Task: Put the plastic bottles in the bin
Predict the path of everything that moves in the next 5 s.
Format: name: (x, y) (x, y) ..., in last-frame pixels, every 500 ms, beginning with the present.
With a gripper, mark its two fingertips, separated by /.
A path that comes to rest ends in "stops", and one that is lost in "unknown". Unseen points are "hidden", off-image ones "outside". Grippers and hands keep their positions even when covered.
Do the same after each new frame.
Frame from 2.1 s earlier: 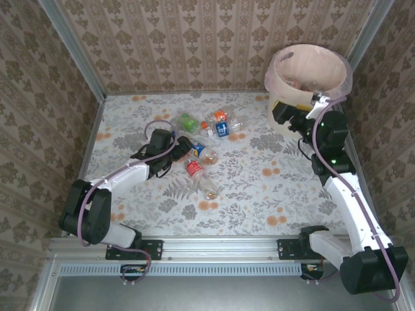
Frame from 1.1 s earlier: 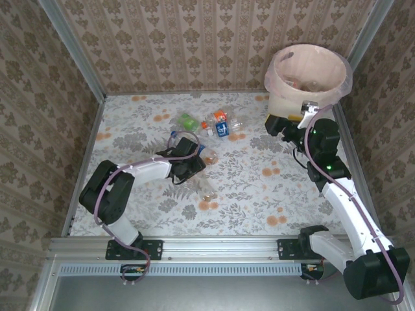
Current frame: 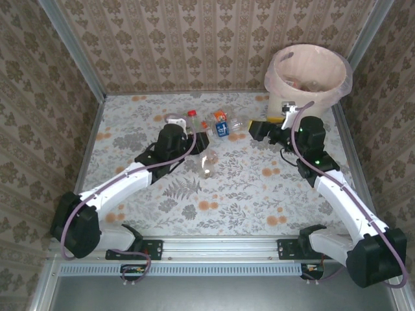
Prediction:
clear bottle with red label and red cap: (201, 146) (222, 120) (225, 118) (228, 116) (262, 90) (296, 64) (309, 55) (306, 61) (293, 78) (296, 94) hidden
cream bin with pink liner: (306, 89) (306, 89) (306, 89) (306, 89) (306, 89) (306, 89) (306, 89) (305, 91) (299, 100) stops
robot's left gripper: (196, 139)/(206, 137) (220, 111)/(228, 112) (228, 106)/(234, 108) (228, 107)/(236, 109) (218, 109)/(230, 112) (199, 123)/(216, 122) (182, 133)/(200, 128) (176, 137)/(194, 131) (177, 138)/(195, 131) (177, 142)/(195, 134) (176, 145)/(193, 135)
robot's right gripper: (250, 121)/(266, 119) (230, 134)/(243, 128) (220, 136)/(232, 129) (223, 132)/(230, 129) (242, 119)/(249, 117) (284, 78)/(293, 79) (304, 60)/(314, 62) (295, 76)/(307, 77) (282, 92)/(298, 93) (290, 82)/(314, 84) (282, 81)/(305, 85)

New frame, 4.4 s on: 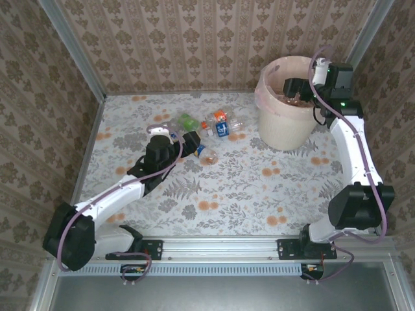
clear bottle with blue label and white cap: (227, 128) (227, 128) (227, 128) (227, 128) (227, 128) (226, 133) (224, 135) (238, 117) (260, 87) (286, 63) (302, 69)
robot's left gripper: (177, 141)/(195, 134) (176, 143)/(194, 134) (174, 151)/(190, 139) (168, 153)/(184, 139) (164, 157)/(179, 143) (162, 159)/(177, 144) (163, 159)/(177, 144) (164, 160)/(179, 145) (165, 159)/(180, 145) (169, 159)/(184, 145) (169, 159)/(184, 145)
robot's right gripper: (288, 84)/(312, 86) (286, 81)/(309, 85) (246, 98)/(267, 90) (227, 129)/(238, 113) (225, 135)/(231, 116) (229, 143)/(232, 127) (227, 142)/(229, 131) (228, 127)/(232, 115) (248, 103)/(255, 92) (283, 69)/(294, 58) (298, 78)/(314, 66)

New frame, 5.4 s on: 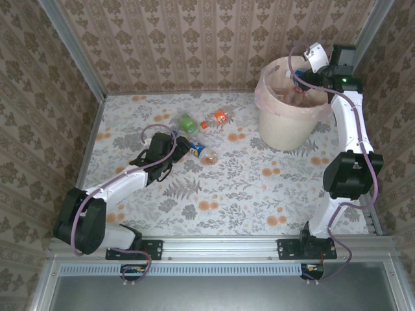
robot's left gripper: (170, 158)/(185, 144) (171, 159)/(186, 144) (171, 159)/(186, 145) (171, 159)/(186, 145) (171, 159)/(187, 145) (171, 159)/(187, 145) (171, 159)/(186, 144) (167, 159)/(182, 144) (160, 163)/(175, 148) (162, 165)/(178, 151) (163, 163)/(179, 149)
robot's right gripper: (302, 76)/(324, 62) (300, 72)/(319, 66) (292, 84)/(309, 82) (284, 76)/(309, 73) (251, 83)/(274, 77) (219, 106)/(237, 92) (213, 115)/(227, 99) (215, 121)/(223, 103) (217, 128)/(221, 109) (218, 129)/(220, 117) (221, 122)/(224, 114)

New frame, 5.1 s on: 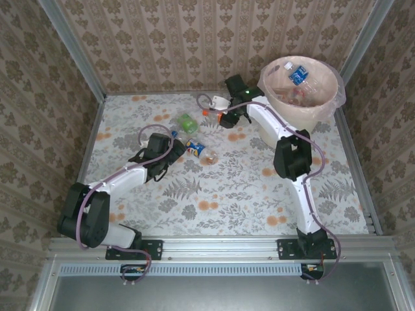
small bottle with orange label and cap: (220, 117) (230, 104) (254, 83) (289, 65) (287, 91) (284, 92) (282, 92) stops
bottle with green label: (187, 123) (187, 123) (187, 123) (187, 123) (187, 123) (187, 123) (187, 123) (188, 122) (190, 120) (197, 115) (215, 110)
robot's left gripper: (164, 162)/(179, 148) (166, 160)/(182, 146) (169, 154)/(185, 141) (169, 154)/(186, 141) (169, 145)/(186, 132) (172, 124)/(193, 116) (167, 117)/(186, 110) (173, 120)/(189, 113) (180, 119)/(189, 114) (185, 98)/(195, 93) (210, 96)/(220, 93)
robot's right gripper: (224, 123)/(227, 114) (231, 114)/(237, 105) (251, 92)/(260, 87) (283, 73)/(295, 72) (282, 73)/(307, 71) (284, 85)/(308, 87) (264, 113)/(283, 106) (263, 117)/(283, 110) (266, 122)/(286, 114) (263, 129)/(283, 123) (252, 132)/(269, 129)

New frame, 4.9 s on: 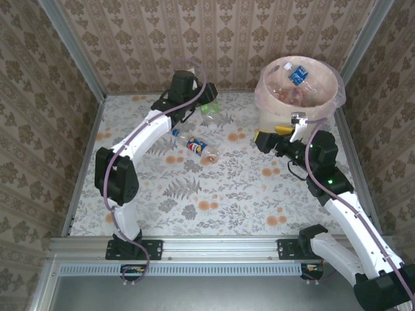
bottle with green label: (209, 108) (229, 117) (236, 117) (238, 116) (241, 114) (254, 103) (274, 82) (293, 62) (289, 74) (285, 87) (284, 87)
robot's left gripper: (203, 94)/(213, 90) (231, 100)/(241, 99) (234, 99)/(244, 98) (234, 99)/(246, 97) (222, 97)/(242, 94) (174, 113)/(193, 103) (160, 140)/(178, 125) (157, 146)/(175, 132) (161, 150)/(179, 136) (167, 150)/(184, 136) (167, 150)/(184, 136)
robot's right gripper: (257, 131)/(275, 128) (234, 136)/(249, 133) (227, 121)/(239, 120) (228, 120)/(237, 119) (231, 123)/(240, 121) (249, 106)/(258, 106) (276, 73)/(286, 73) (285, 72)/(300, 69) (282, 80)/(304, 76) (277, 79)/(297, 77) (281, 88)/(303, 87)

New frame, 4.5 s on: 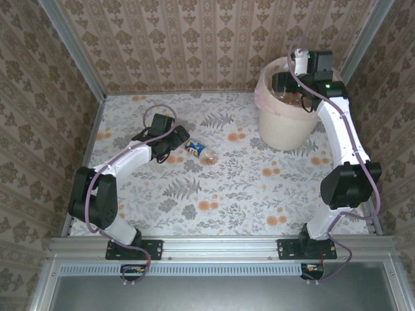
Pepsi bottle with blue cap: (196, 148) (196, 148) (196, 148) (196, 148) (197, 148) (201, 141) (211, 129) (226, 125) (236, 124) (239, 123) (241, 122)
robot's left gripper: (167, 150)/(183, 136) (167, 150)/(184, 136) (172, 145)/(187, 130) (176, 149)/(189, 135) (179, 146)/(188, 136) (185, 139)/(193, 131) (200, 112)/(210, 108) (224, 105)/(233, 105) (236, 105)/(244, 107) (239, 105)/(246, 107) (231, 103)/(247, 106)
robot's right gripper: (277, 79)/(297, 78) (281, 87)/(303, 87) (282, 92)/(306, 92) (277, 102)/(299, 102) (274, 107)/(296, 106) (260, 122)/(280, 118) (249, 131)/(267, 126) (235, 136)/(250, 128) (223, 142)/(238, 135) (226, 138)/(235, 135) (227, 136)/(236, 133)

